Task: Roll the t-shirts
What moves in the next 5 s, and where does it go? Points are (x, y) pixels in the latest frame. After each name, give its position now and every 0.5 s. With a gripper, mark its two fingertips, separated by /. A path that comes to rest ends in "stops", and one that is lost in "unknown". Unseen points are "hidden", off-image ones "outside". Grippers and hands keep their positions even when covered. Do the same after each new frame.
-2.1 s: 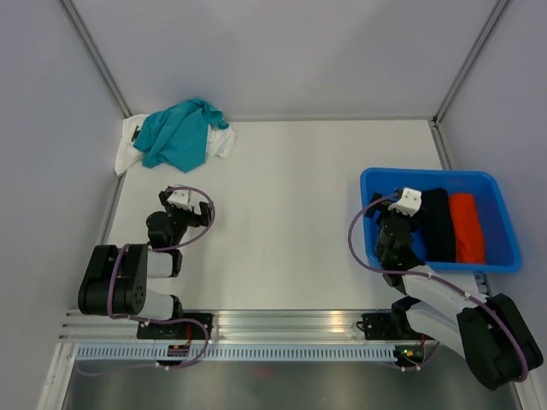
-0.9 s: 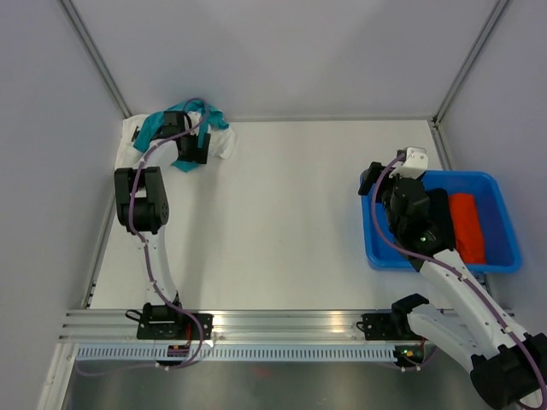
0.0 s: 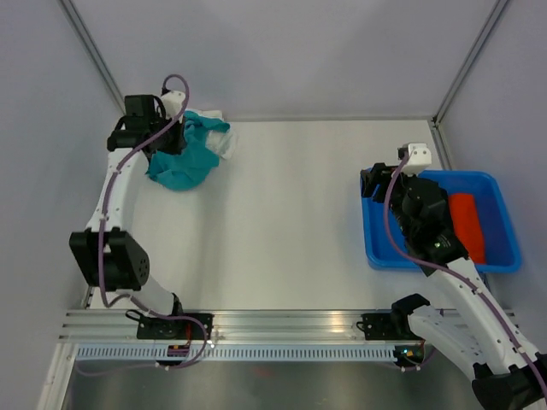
teal t-shirt: (184, 154) (239, 204) (237, 259) (237, 258) (236, 258) (239, 256) (244, 254) (247, 253) (246, 252) (245, 252) (256, 249)
robot's left gripper: (187, 144)/(187, 144) (194, 127)/(194, 127) (207, 197)/(220, 203) (186, 196)/(204, 204) (183, 205)/(201, 214) (183, 197)/(206, 210) (177, 194)/(202, 207) (182, 198)/(200, 204) (197, 181)/(214, 184) (214, 186)/(214, 186) (204, 210)/(204, 210)
robot's right gripper: (362, 170)/(383, 169) (333, 171)/(348, 163) (306, 196)/(324, 188) (286, 270)/(305, 256) (285, 278)/(285, 278) (246, 172)/(246, 172) (210, 189)/(232, 178) (272, 251)/(293, 239) (276, 287)/(291, 279) (280, 286)/(280, 286) (310, 239)/(310, 239)

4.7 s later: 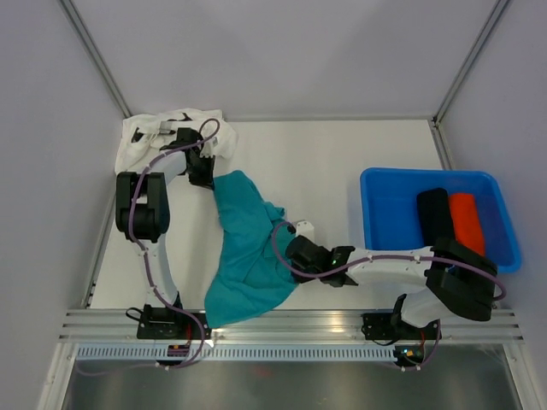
teal t-shirt: (248, 252) (262, 247) (277, 243) (283, 239) (283, 238) (273, 221) (268, 207) (266, 195) (264, 183) (263, 200) (262, 204)
robot's left gripper: (214, 188)/(214, 188) (197, 229)/(202, 231) (186, 216)/(199, 238) (192, 204)/(195, 216) (188, 225)/(188, 225) (155, 187)/(155, 187) (142, 127)/(142, 127) (107, 89)/(107, 89) (167, 210)/(167, 210) (170, 249)/(170, 249) (173, 243)/(173, 243)
robot's right gripper: (292, 272)/(292, 272) (305, 220)/(317, 218) (316, 233)/(332, 230) (319, 253)/(333, 252) (326, 242)/(326, 242) (336, 189)/(336, 189) (317, 111)/(317, 111) (344, 69)/(344, 69) (324, 210)/(324, 210) (327, 223)/(327, 223) (302, 192)/(318, 192)

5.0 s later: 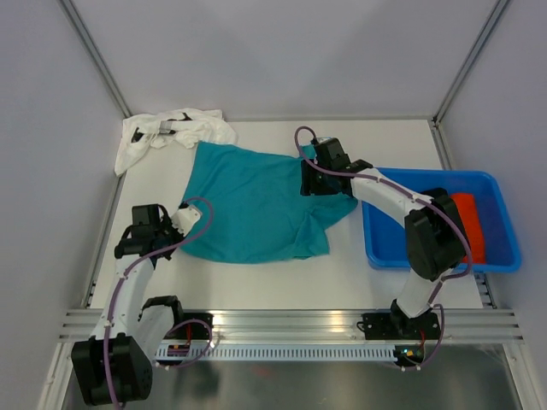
teal t-shirt: (262, 204) (262, 204) (262, 204) (264, 210) (265, 217) (266, 217) (266, 213) (266, 211) (266, 211) (266, 211) (261, 215)
robot's left gripper: (173, 243)/(173, 243) (175, 242)/(175, 242) (174, 242)/(174, 242) (168, 241)/(168, 241) (171, 259)/(171, 259) (177, 238)/(177, 238) (180, 223)/(180, 223) (182, 219)/(183, 219) (172, 204)/(183, 214) (184, 237)/(188, 246) (180, 252)/(180, 252)
robot's right gripper: (302, 192)/(318, 191) (317, 239)/(335, 236) (320, 250)/(322, 250) (334, 243)/(334, 243) (343, 269)/(343, 269) (339, 242)/(339, 242) (340, 226)/(340, 226) (339, 222)/(340, 222) (333, 220)/(345, 219) (337, 244)/(337, 244) (332, 249)/(332, 249)

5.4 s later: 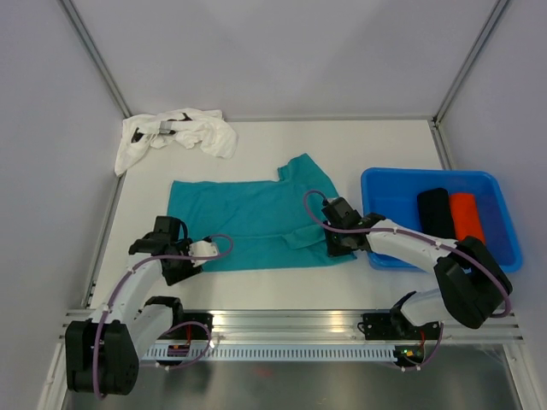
robot's left gripper: (174, 263)/(179, 278) (179, 217)/(190, 229) (183, 252)/(192, 262) (183, 250)/(193, 259) (183, 250)/(193, 259) (183, 250)/(193, 259) (182, 249)/(192, 258) stops
robot's right gripper: (328, 253)/(330, 253) (323, 233)/(325, 233) (313, 244)/(313, 244) (312, 248)/(312, 248) (310, 252)/(310, 252) (308, 239)/(308, 239) (299, 209)/(299, 209) (291, 205)/(299, 203) (282, 220)/(289, 218) (277, 218)/(277, 218) (268, 222)/(278, 218)

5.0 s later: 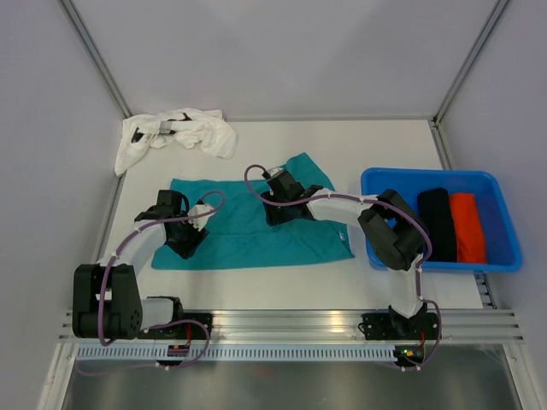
robot's left gripper: (182, 245)/(192, 254) (199, 211)/(211, 223) (266, 201)/(275, 214) (275, 218)/(282, 228) (277, 222)/(277, 222) (277, 222)/(277, 222) (278, 223)/(278, 223) (275, 221)/(275, 221) (276, 214)/(276, 214) (273, 218)/(273, 218) (273, 218)/(273, 218)
robot's right gripper: (268, 222)/(278, 218) (298, 188)/(306, 186) (309, 198)/(314, 198) (309, 209)/(314, 209) (310, 205)/(310, 205) (304, 201)/(313, 201) (306, 208)/(307, 208) (310, 208)/(310, 208) (309, 198)/(309, 198) (313, 197)/(323, 195) (319, 217)/(319, 217)

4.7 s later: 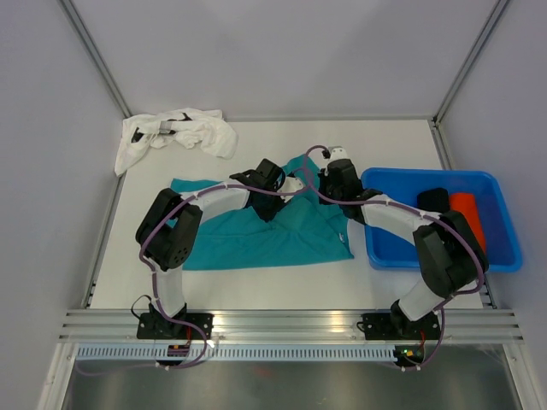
teal t-shirt: (256, 221) (256, 221) (257, 220) (257, 220) (257, 220) (257, 223) (255, 233) (254, 243) stops
robot's left gripper: (273, 218)/(273, 218) (272, 217)/(272, 217) (268, 208)/(273, 216) (169, 205)/(185, 212) (154, 257)/(171, 261) (158, 258)/(170, 262) (147, 265)/(159, 269) (149, 271)/(164, 277) (160, 196)/(175, 201) (171, 188)/(185, 189) (178, 193)/(187, 193)
robot's right gripper: (320, 192)/(320, 192) (321, 216)/(321, 216) (326, 216)/(326, 216) (334, 232)/(334, 232) (336, 247)/(336, 247) (332, 248)/(332, 248) (328, 268)/(328, 268) (334, 271)/(335, 270) (307, 177)/(318, 177) (307, 177)/(320, 176) (313, 179)/(314, 178)

